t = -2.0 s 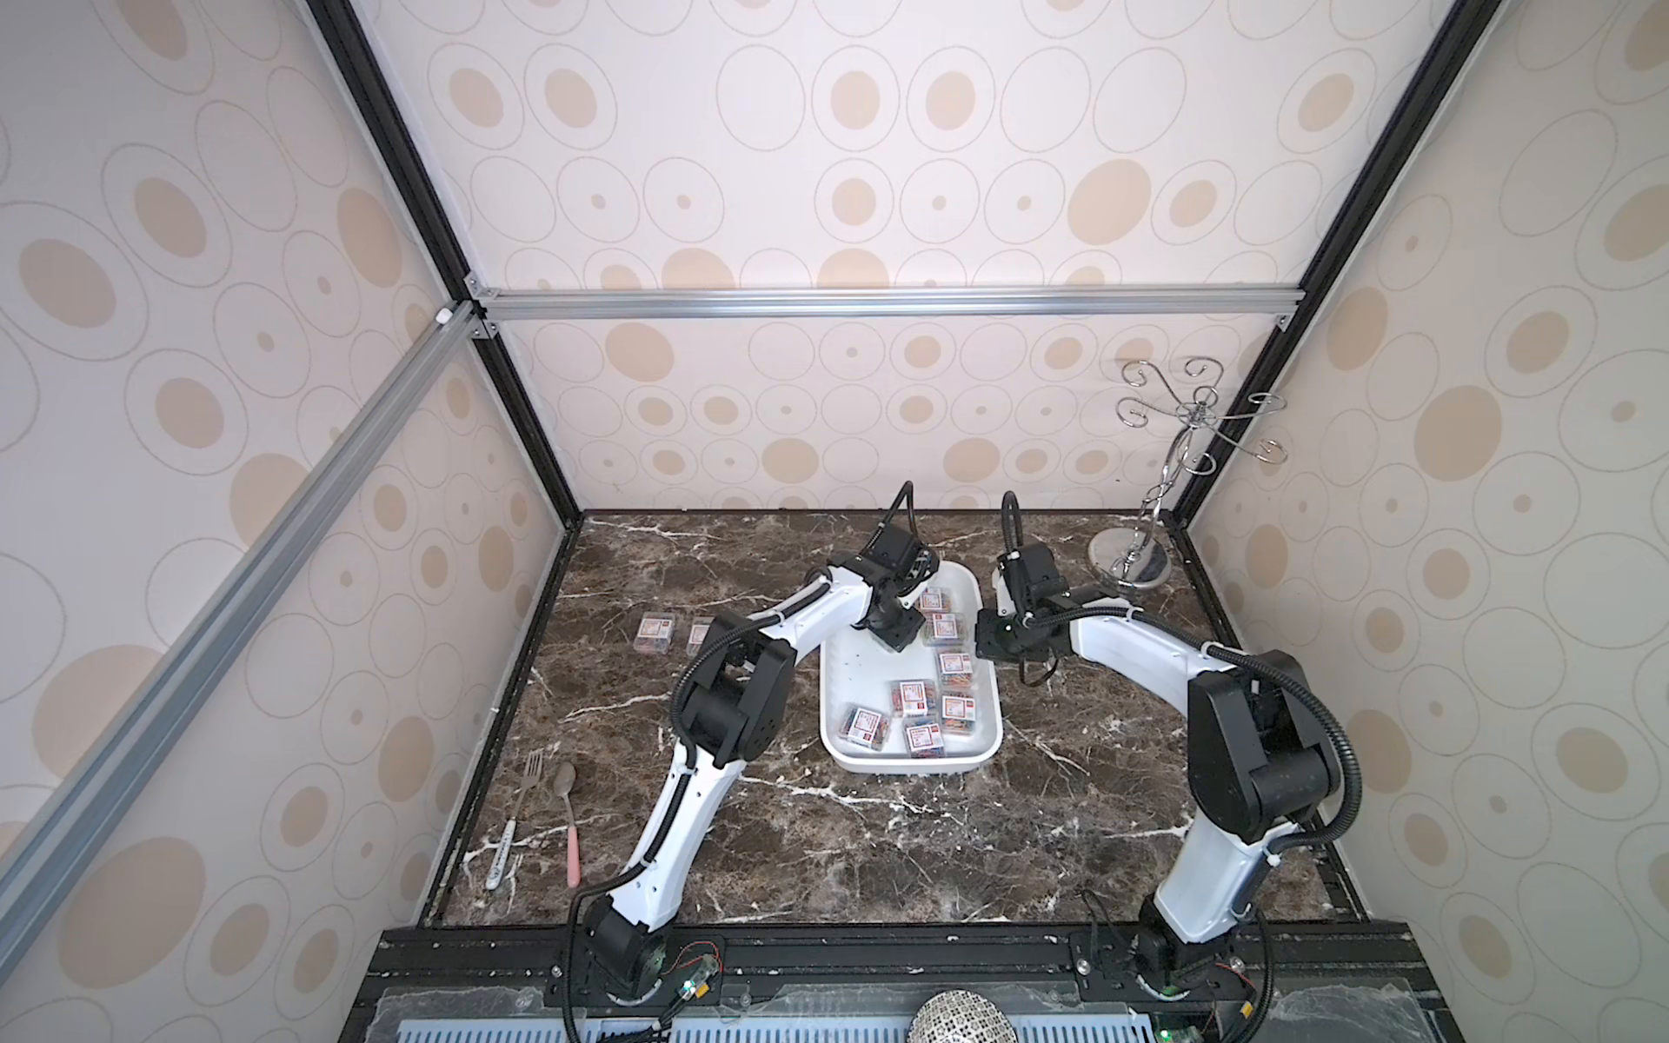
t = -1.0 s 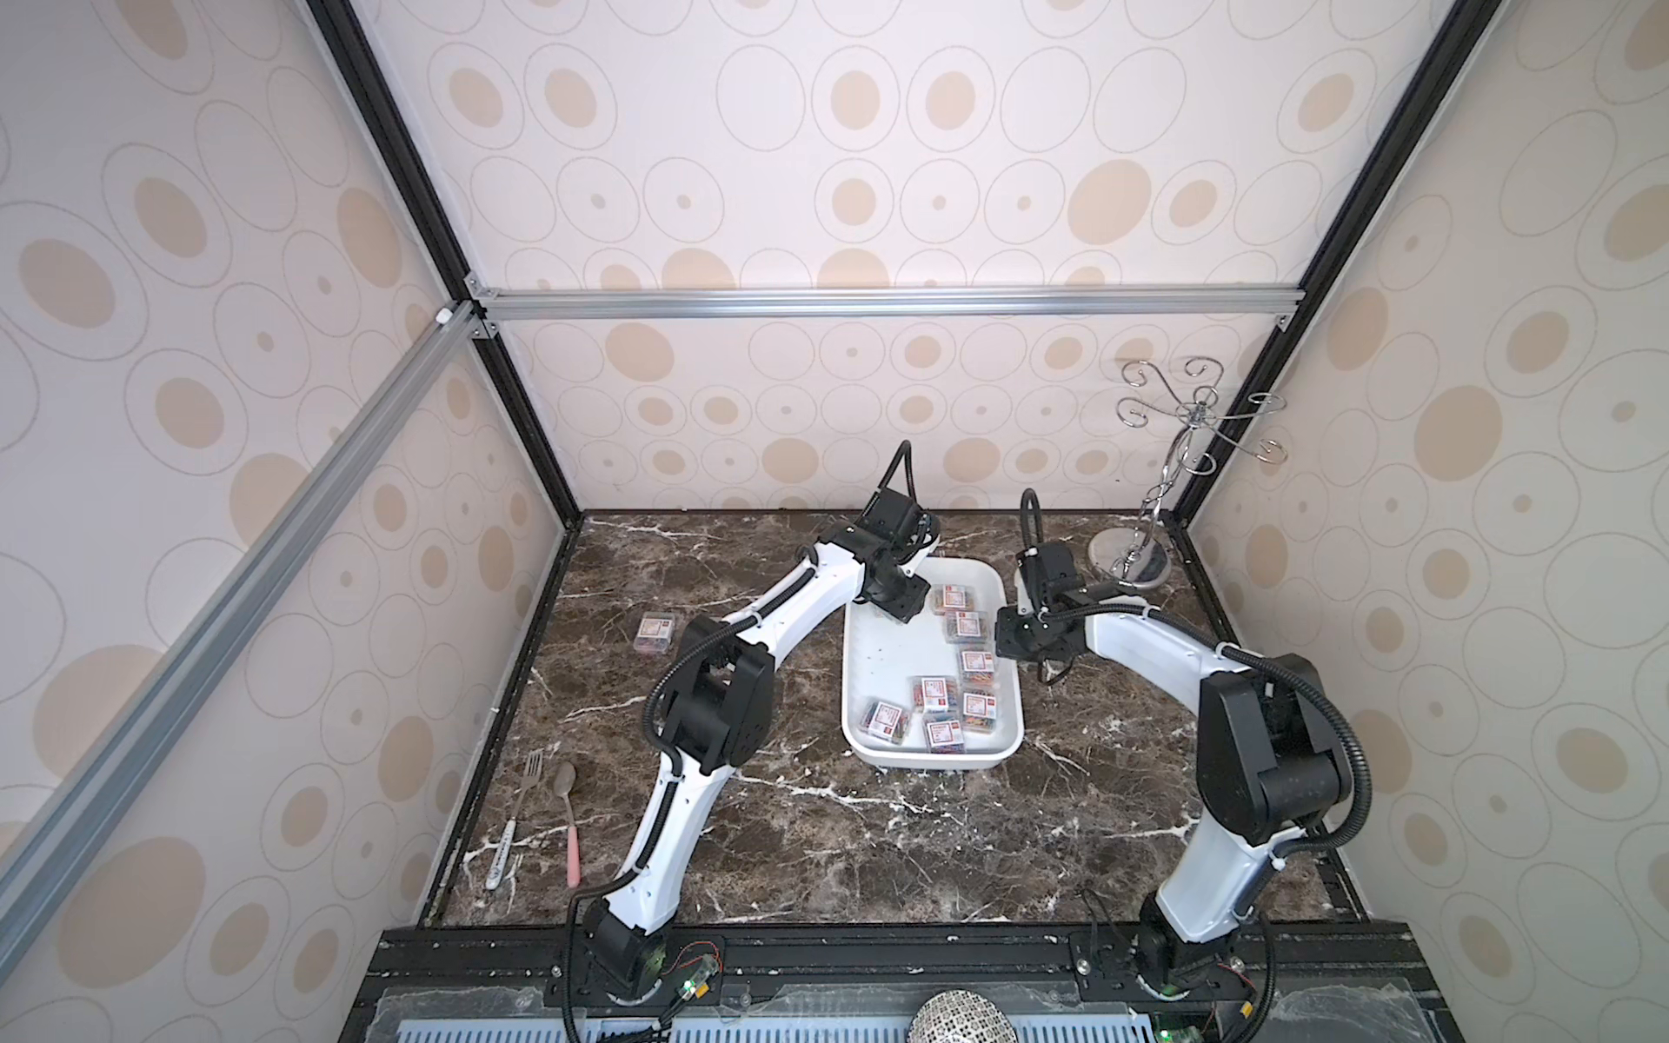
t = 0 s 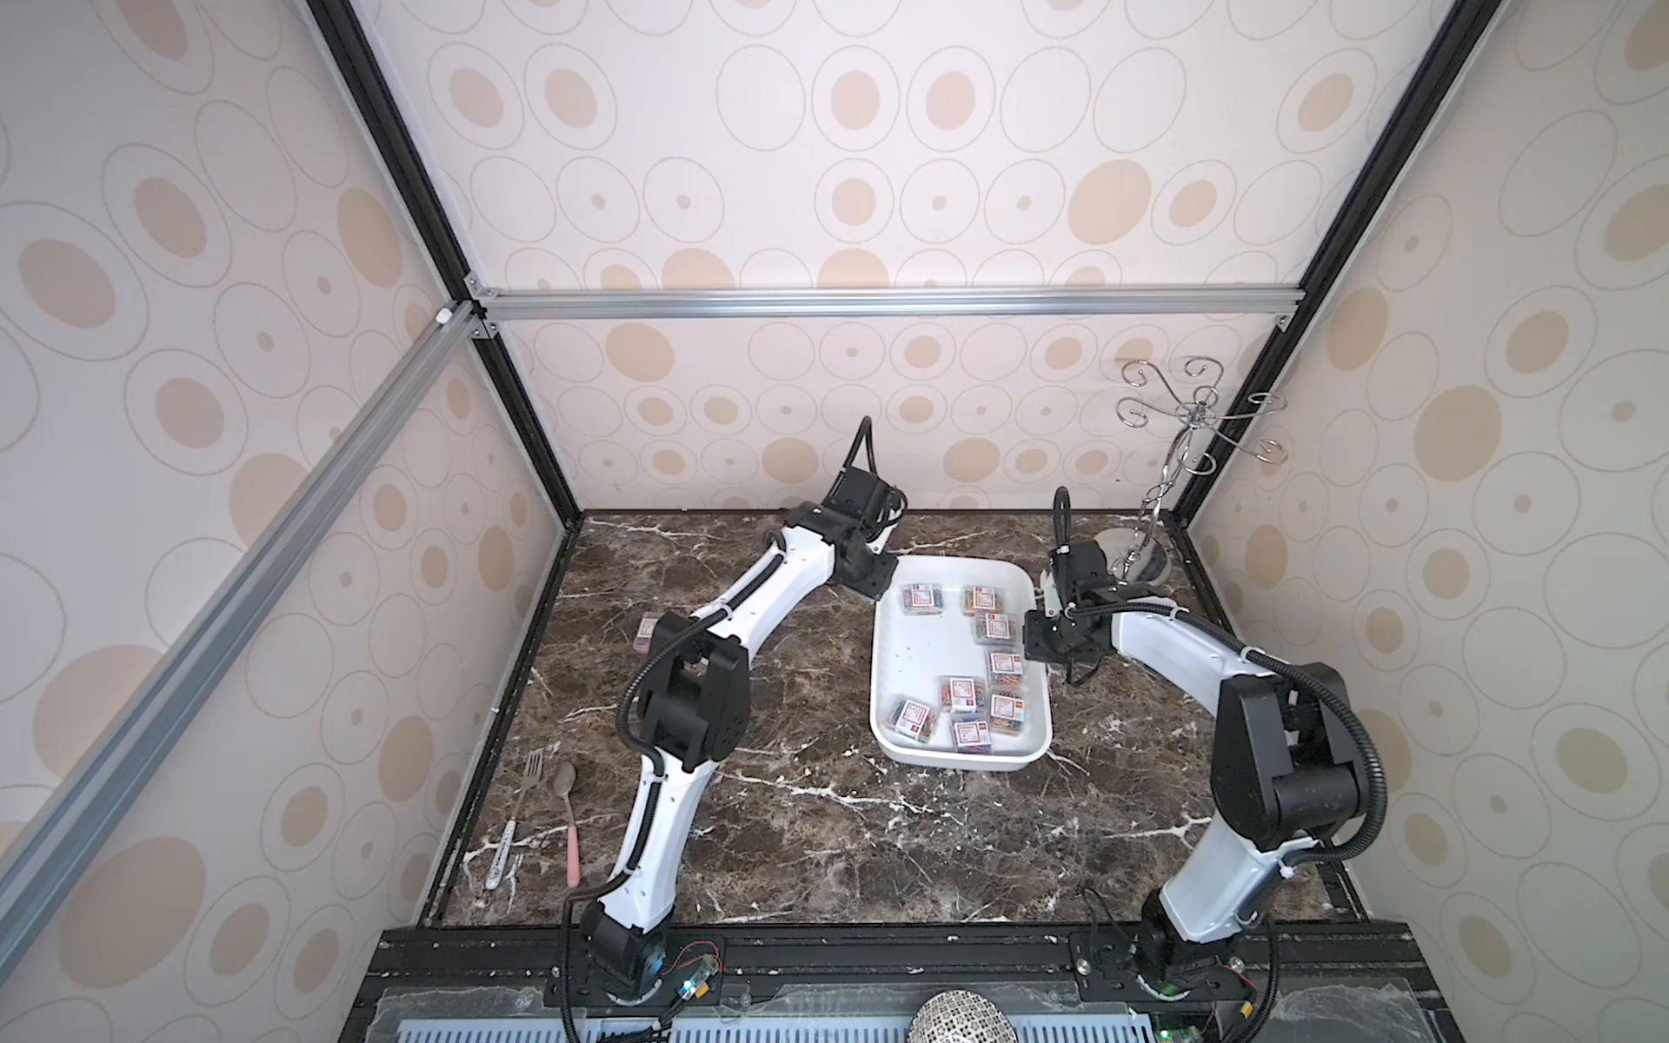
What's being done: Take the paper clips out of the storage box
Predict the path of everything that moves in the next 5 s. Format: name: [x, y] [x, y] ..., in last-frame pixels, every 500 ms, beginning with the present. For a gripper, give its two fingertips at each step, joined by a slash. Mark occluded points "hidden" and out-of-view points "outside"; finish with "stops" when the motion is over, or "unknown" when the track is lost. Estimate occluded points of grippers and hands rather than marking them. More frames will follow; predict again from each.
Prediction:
left gripper: [855, 587]/[884, 600] [784, 592]/[816, 600] [743, 638]/[777, 641] [738, 641]/[775, 644] [738, 641]/[777, 644] [735, 641]/[781, 644] [737, 637]/[784, 640] [746, 608]/[793, 612] [762, 604]/[805, 607] [776, 605]/[816, 609] [786, 607]/[825, 614]

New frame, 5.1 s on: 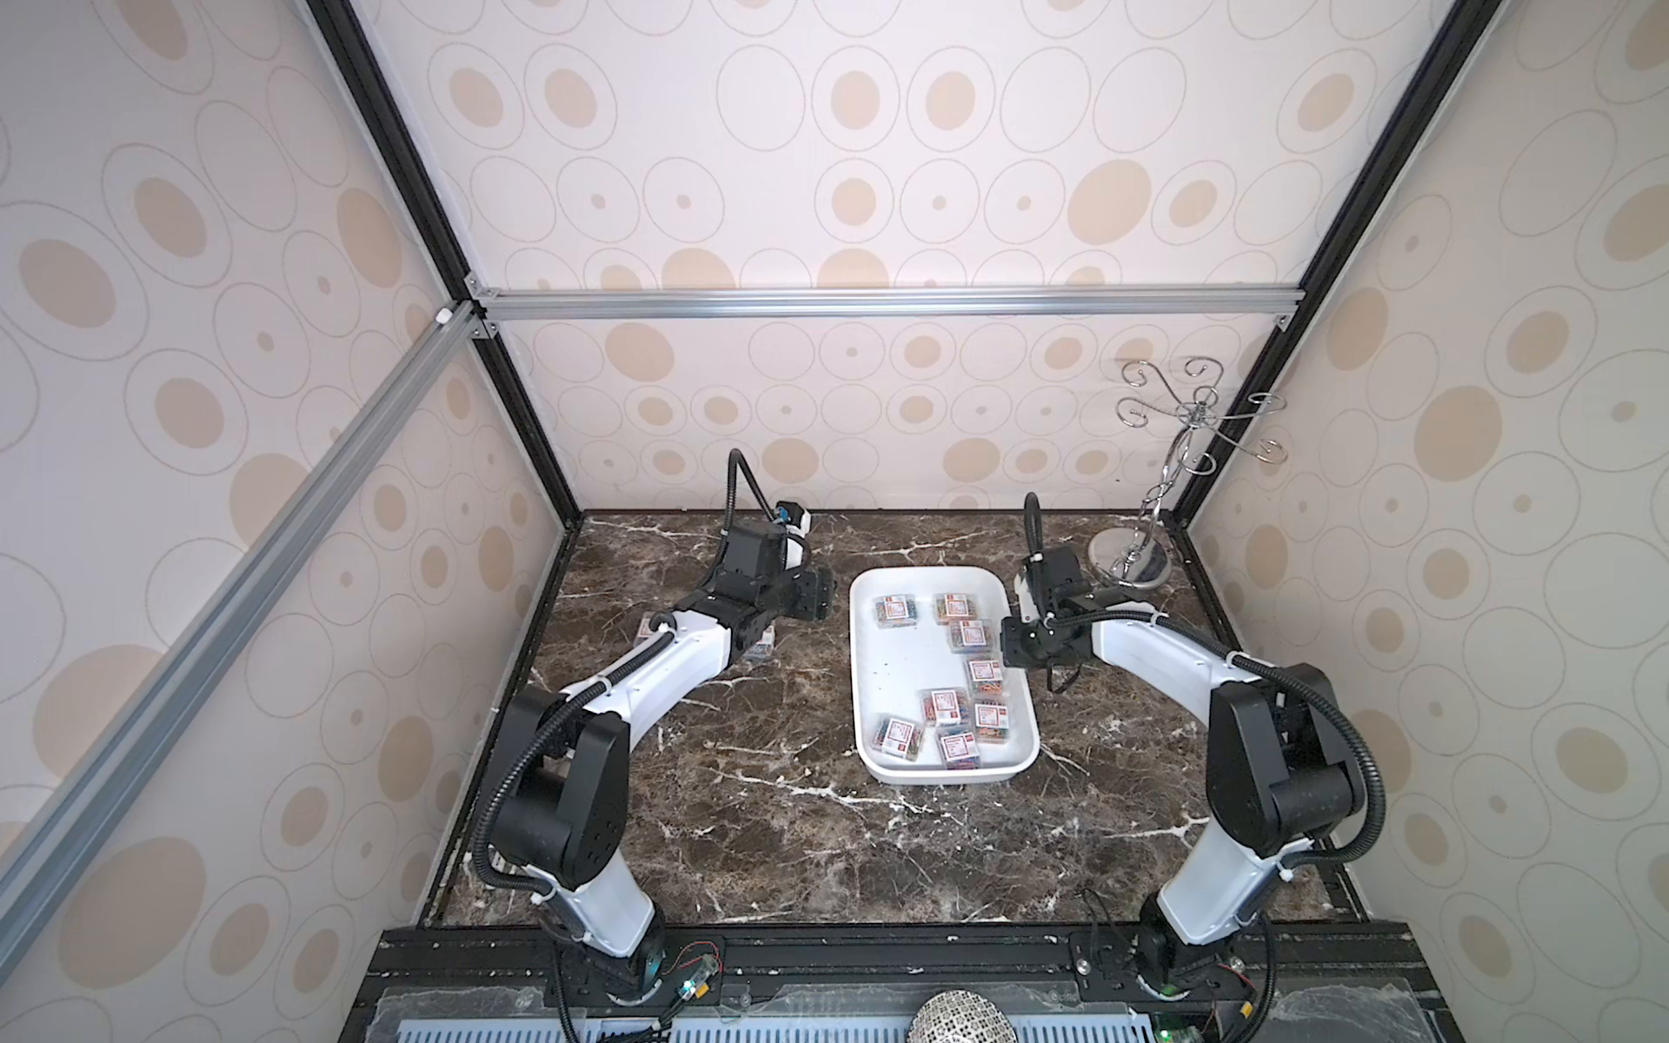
left gripper: [788, 608]/[827, 615] [831, 623]/[865, 638] [866, 657]/[898, 676] [900, 697]/[933, 703] [922, 719]/[957, 701] [923, 721]/[958, 701] [924, 719]/[956, 700] [928, 717]/[959, 699] [930, 715]/[961, 697] [923, 706]/[953, 686] [911, 690]/[940, 668]

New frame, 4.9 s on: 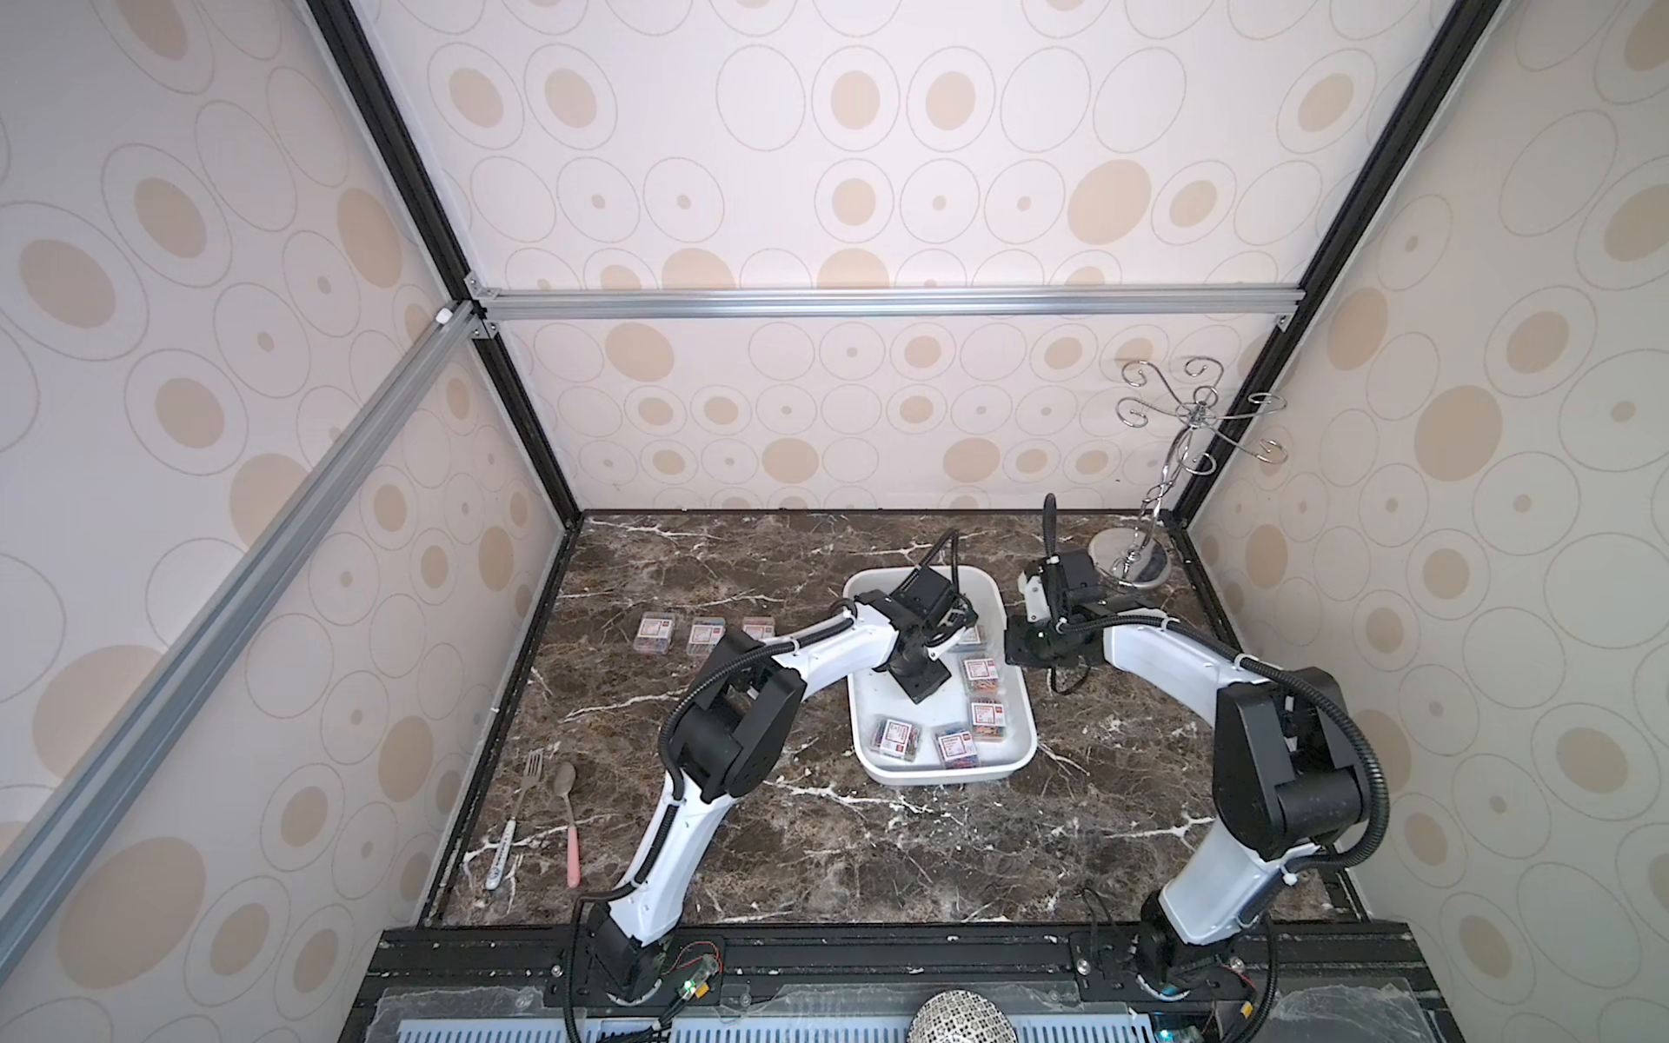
left gripper: [918, 699]/[947, 678] [904, 677]/[931, 654] [902, 673]/[928, 649] [900, 670]/[926, 647] [902, 664]/[928, 640] [909, 636]/[936, 612] [891, 617]/[919, 596] [822, 619]/[851, 602] [755, 639]/[788, 635] [717, 658]/[751, 659] [704, 673]/[738, 675]

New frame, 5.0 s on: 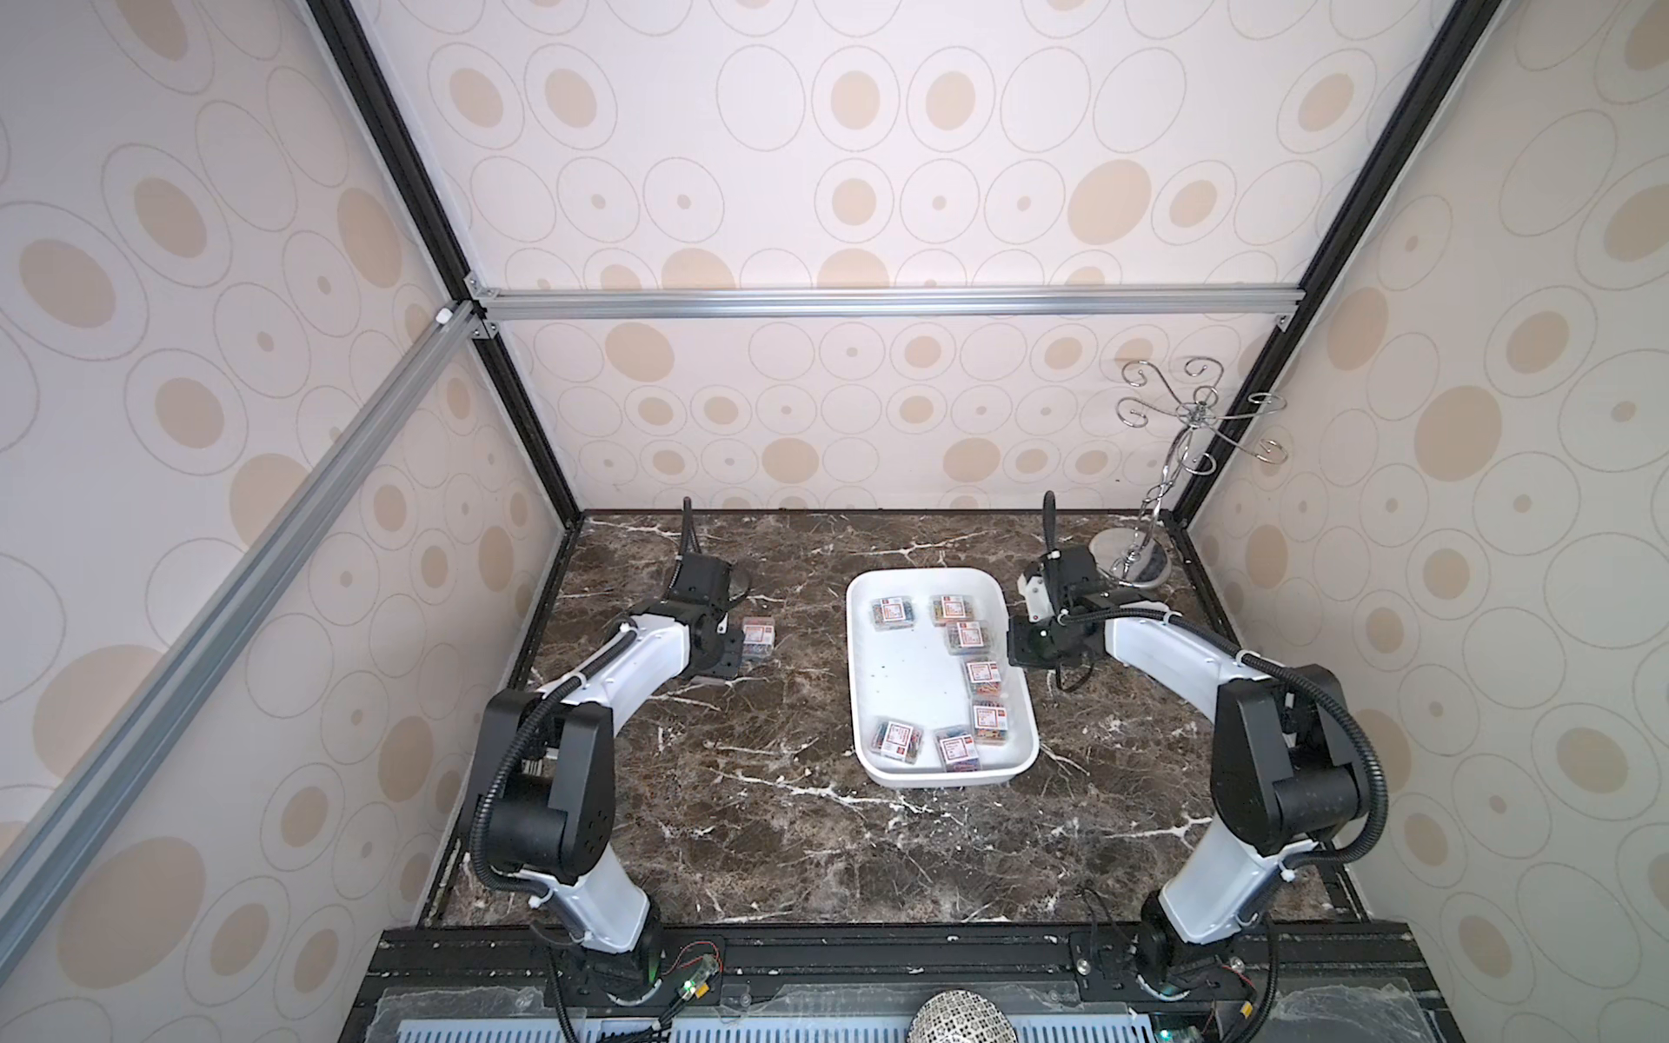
left gripper: [704, 673]/[738, 675] [683, 691]/[717, 694] [660, 691]/[694, 694] [640, 689]/[674, 691] [631, 688]/[665, 691] [630, 688]/[666, 691] [625, 682]/[669, 685] [621, 652]/[665, 654] [667, 626]/[711, 621] [740, 638]/[777, 634] [799, 665]/[834, 668]

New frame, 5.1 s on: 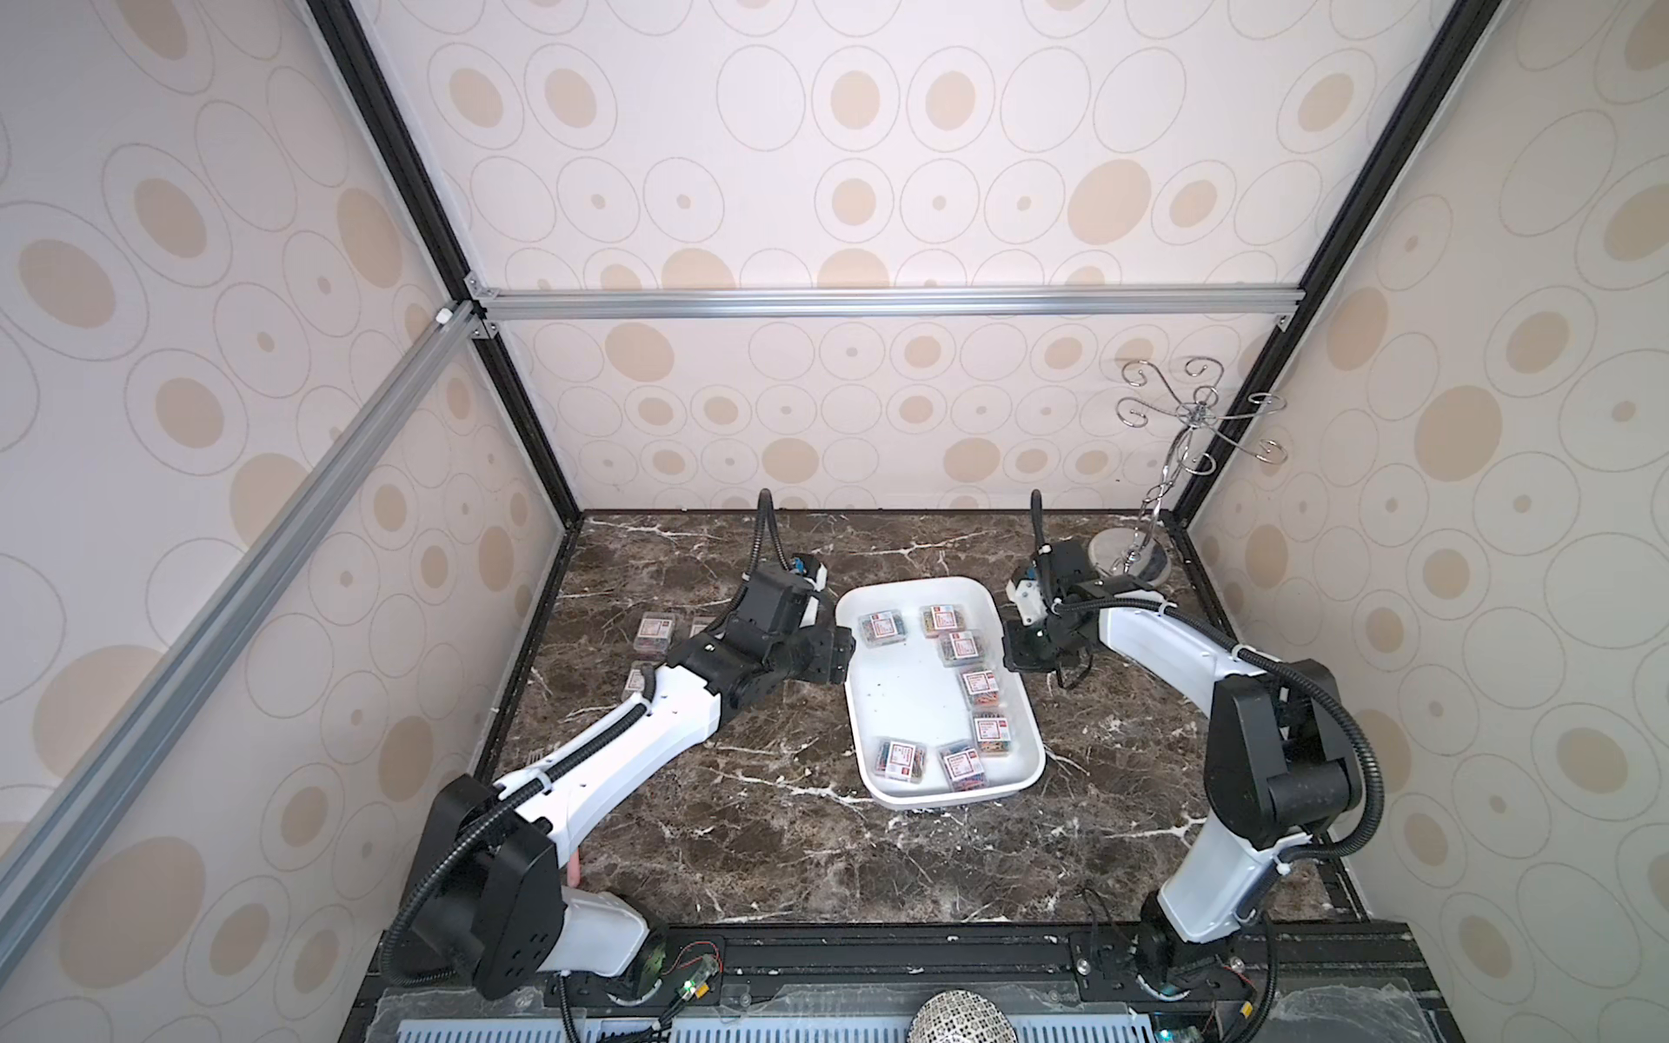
left gripper: [811, 670]/[845, 675] [837, 666]/[868, 677] [851, 661]/[882, 677] [857, 661]/[888, 679] [858, 664]/[889, 682] [859, 665]/[888, 683] [860, 665]/[887, 683] [867, 668]/[894, 683] [879, 668]/[907, 681] [896, 679]/[925, 692] [893, 672]/[922, 685]

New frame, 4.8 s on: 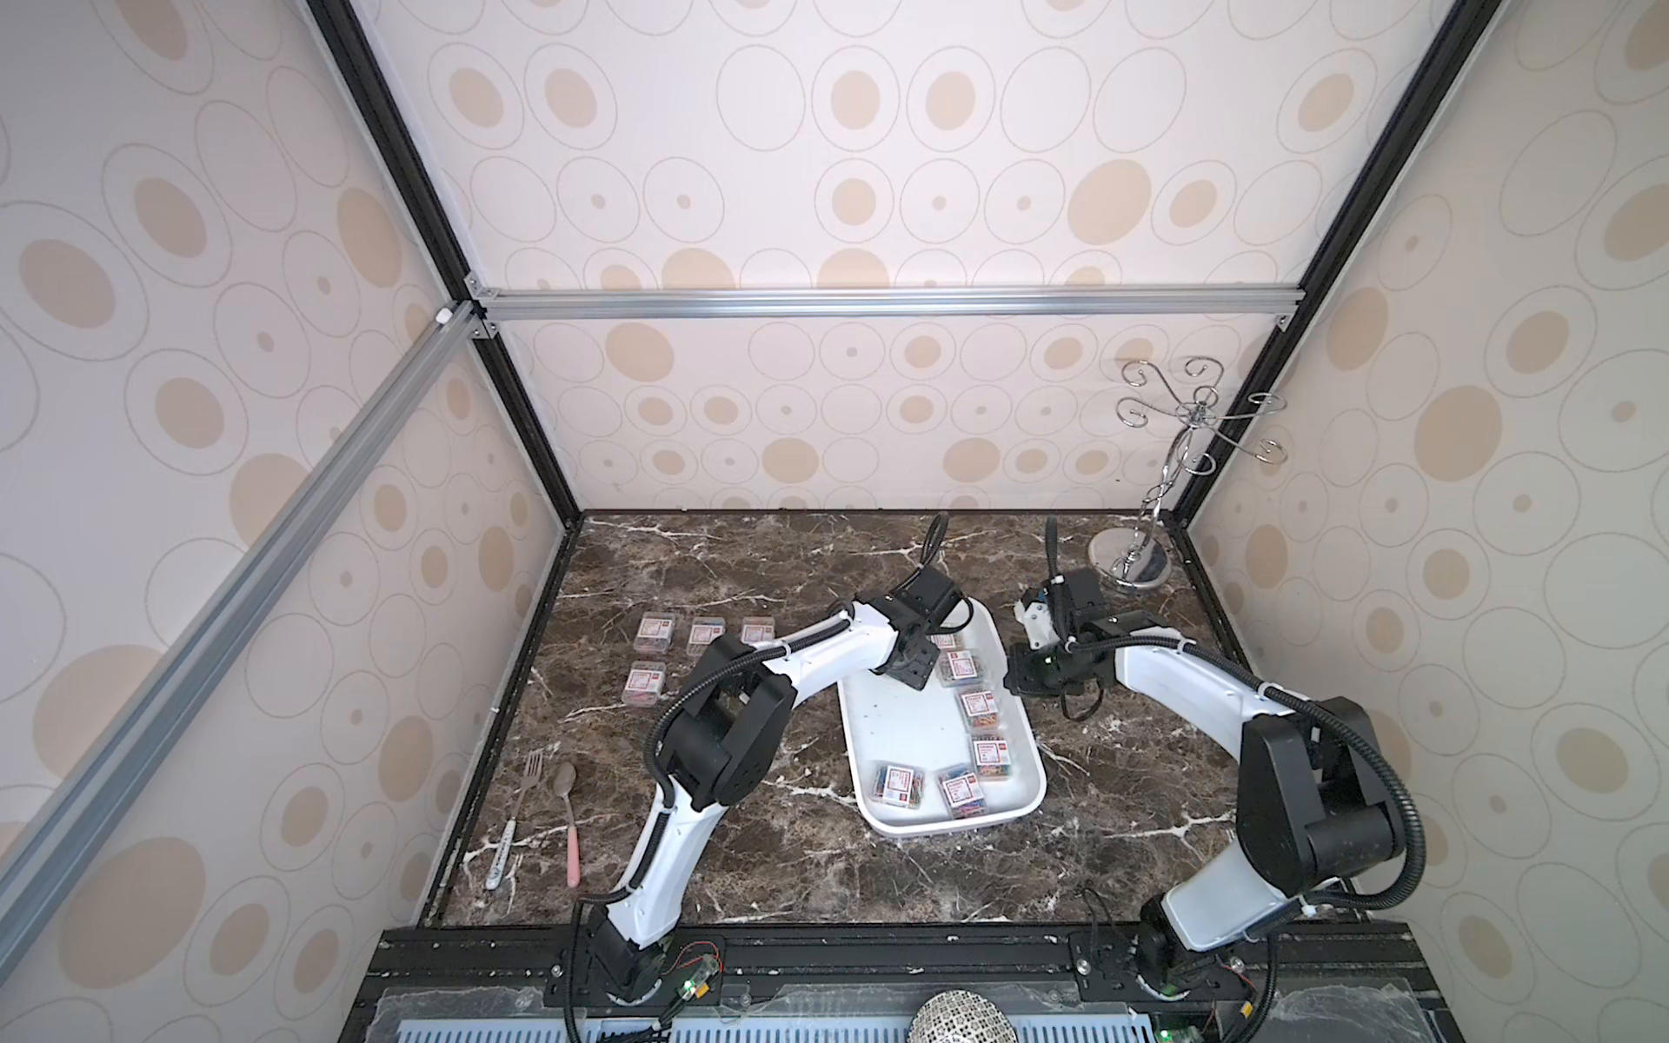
left gripper: [894, 675]/[923, 688] [892, 668]/[921, 681] [881, 673]/[910, 686] [876, 673]/[905, 683] [876, 647]/[907, 657] [861, 641]/[892, 652] [800, 663]/[831, 669] [733, 697]/[767, 700] [705, 710]/[739, 713] [697, 715]/[731, 717] [694, 719]/[728, 721]

